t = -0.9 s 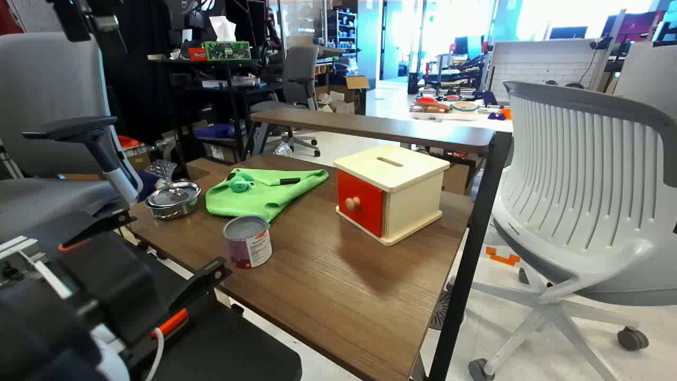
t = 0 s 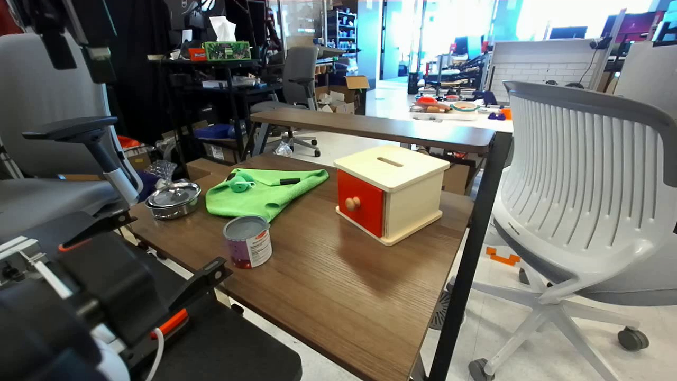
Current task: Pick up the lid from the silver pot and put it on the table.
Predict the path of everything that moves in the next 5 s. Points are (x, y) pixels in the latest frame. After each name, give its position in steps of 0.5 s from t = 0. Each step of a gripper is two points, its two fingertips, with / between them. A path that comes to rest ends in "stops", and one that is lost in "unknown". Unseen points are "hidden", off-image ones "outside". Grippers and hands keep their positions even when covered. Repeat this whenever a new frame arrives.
silver pot lid: (173, 194) (173, 194) (173, 194) (173, 194) (173, 194) (172, 193) (170, 192) (179, 187) (201, 176) (224, 167) (268, 178)
gripper: (104, 80)/(68, 68) (113, 129)/(78, 121) (142, 162)/(116, 157) (166, 180)/(143, 176) (179, 190)/(154, 183) (183, 194)/(169, 189) (182, 189)/(176, 187) (168, 188)/(162, 186) (194, 163)/(187, 161) (228, 166)/(220, 164) (274, 177)/(264, 174)

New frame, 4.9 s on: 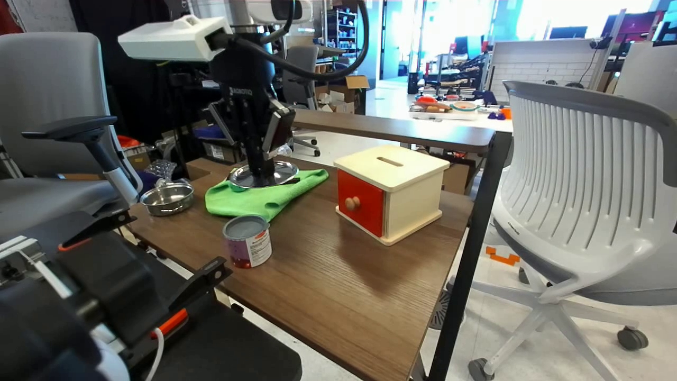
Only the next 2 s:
silver pot lid: (262, 174) (301, 209) (313, 235) (324, 260) (334, 285)
gripper: (267, 174)/(258, 172) (305, 209)/(295, 205) (331, 267)/(321, 262) (348, 292)/(327, 278) (341, 224)/(297, 203)

